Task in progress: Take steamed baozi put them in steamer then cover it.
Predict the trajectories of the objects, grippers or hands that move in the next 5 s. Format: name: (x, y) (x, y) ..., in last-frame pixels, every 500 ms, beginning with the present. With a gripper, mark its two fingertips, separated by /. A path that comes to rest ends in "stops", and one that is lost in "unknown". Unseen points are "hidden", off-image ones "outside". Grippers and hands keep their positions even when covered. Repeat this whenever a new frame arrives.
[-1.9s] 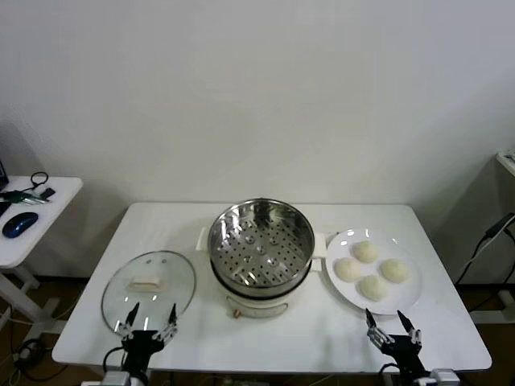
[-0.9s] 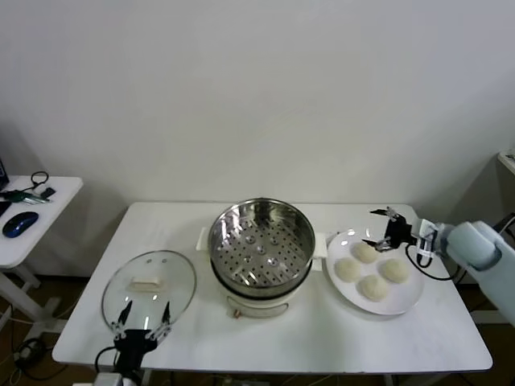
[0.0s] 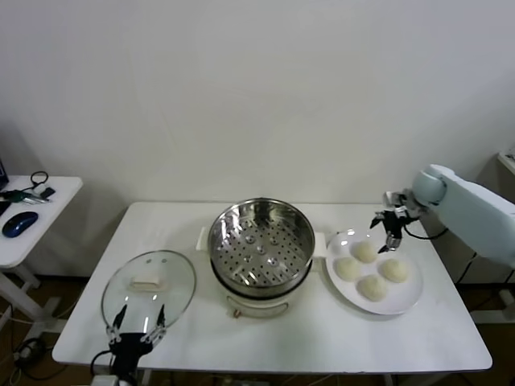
white baozi: (365, 252) (365, 252) (365, 247) (353, 225) (290, 181) (262, 217) (262, 227) stops
robot's right gripper: (373, 233)/(380, 257) (367, 237)/(372, 260) (366, 241)/(371, 260) (348, 196)/(357, 214) (266, 184)/(290, 195) (253, 217)/(276, 221) (254, 225)/(277, 229) (253, 217)/(282, 224) (321, 187)/(346, 208) (362, 231)/(374, 260) (358, 251)/(364, 278)

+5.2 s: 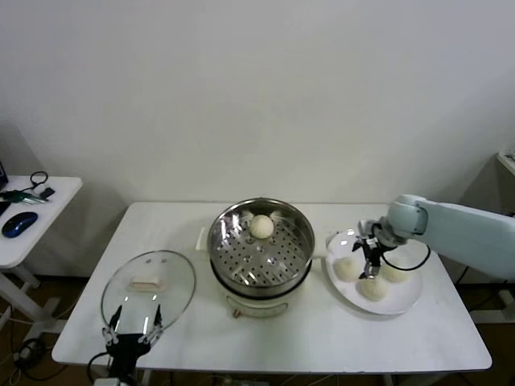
white baozi: (348, 269) (348, 269) (326, 244) (305, 218) (272, 213) (239, 234) (233, 246) stops
robot's right gripper: (355, 255)/(360, 282) (350, 258)/(353, 283) (350, 257)/(352, 277) (329, 200)/(333, 222) (260, 207)/(264, 230) (240, 230)/(243, 253) (236, 232)/(239, 261) (274, 218)/(281, 247) (363, 237)/(373, 267) (381, 264)/(388, 293) (377, 275)/(383, 304)

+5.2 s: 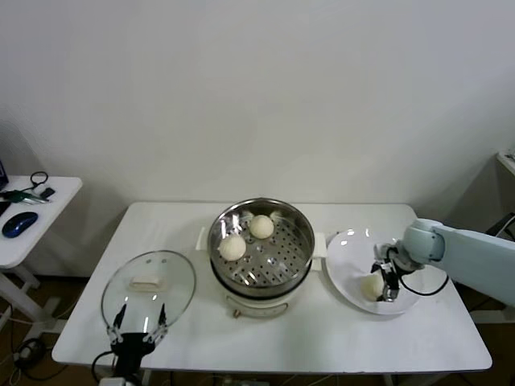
white baozi: (373, 287) (371, 275) (355, 268) (319, 270) (282, 272) (260, 272) stops
robot's right gripper: (374, 274)/(379, 302) (373, 276)/(377, 298) (347, 213)/(358, 234) (261, 215)/(286, 227) (248, 263)/(275, 268) (249, 273)/(276, 277) (258, 250)/(290, 258) (333, 201)/(356, 224) (394, 227)/(406, 254) (397, 252)/(405, 278) (395, 259)/(401, 284)

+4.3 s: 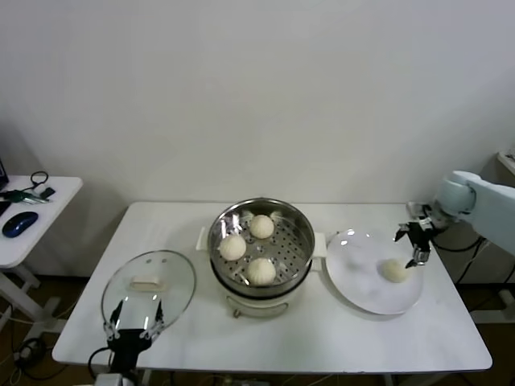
white baozi: (394, 270) (394, 270) (394, 266) (383, 250) (327, 213) (291, 231) (284, 242) (283, 248) stops
robot's left gripper: (121, 300)/(159, 299) (121, 304)/(158, 303) (121, 302)/(158, 301) (121, 300)/(159, 299) (121, 298)/(159, 298) (118, 301)/(156, 300) (118, 301)/(156, 300) (115, 301)/(154, 300) (111, 301)/(150, 299) (110, 294)/(149, 293) (97, 291)/(137, 291)
robot's right gripper: (399, 244)/(408, 271) (394, 257)/(400, 283) (394, 259)/(399, 282) (385, 236)/(392, 259) (320, 204)/(330, 229) (286, 222)/(294, 247) (285, 235)/(291, 260) (282, 230)/(288, 260) (284, 180)/(280, 210) (346, 149)/(325, 171) (384, 204)/(357, 215)

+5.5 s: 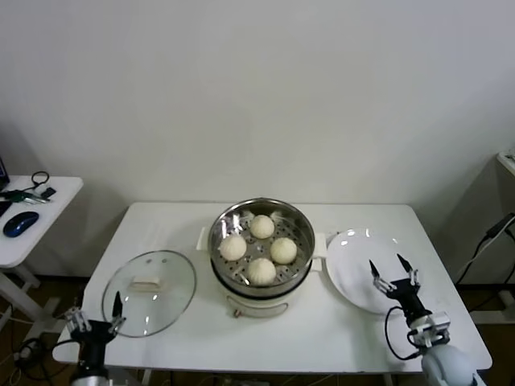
glass lid with white handle: (149, 293) (149, 293) (149, 293) (149, 290) (148, 288) (134, 276) (123, 246) (169, 227) (234, 229) (269, 235) (268, 239)
robot's left gripper: (82, 283)/(118, 291) (116, 286)/(133, 298) (136, 273)/(145, 287) (140, 266)/(145, 277) (145, 268)/(146, 270) (137, 262)/(137, 263) (97, 220)/(98, 222) (157, 201)/(159, 203) (224, 199)/(226, 201) (267, 206)/(268, 208) (265, 211)/(265, 213)
robot's right gripper: (399, 257)/(370, 262) (406, 276)/(376, 279) (413, 284)/(382, 286) (417, 287)/(385, 288) (414, 288)/(383, 290) (415, 286)/(383, 288) stops

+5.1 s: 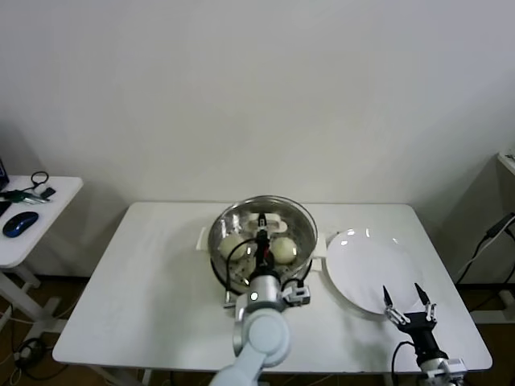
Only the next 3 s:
robot's left gripper: (263, 211)/(263, 213) (257, 213)/(257, 215) (259, 215)/(259, 217) (258, 215)/(258, 219) (257, 212)/(263, 229) (225, 210)/(247, 231) (138, 234)/(174, 244)

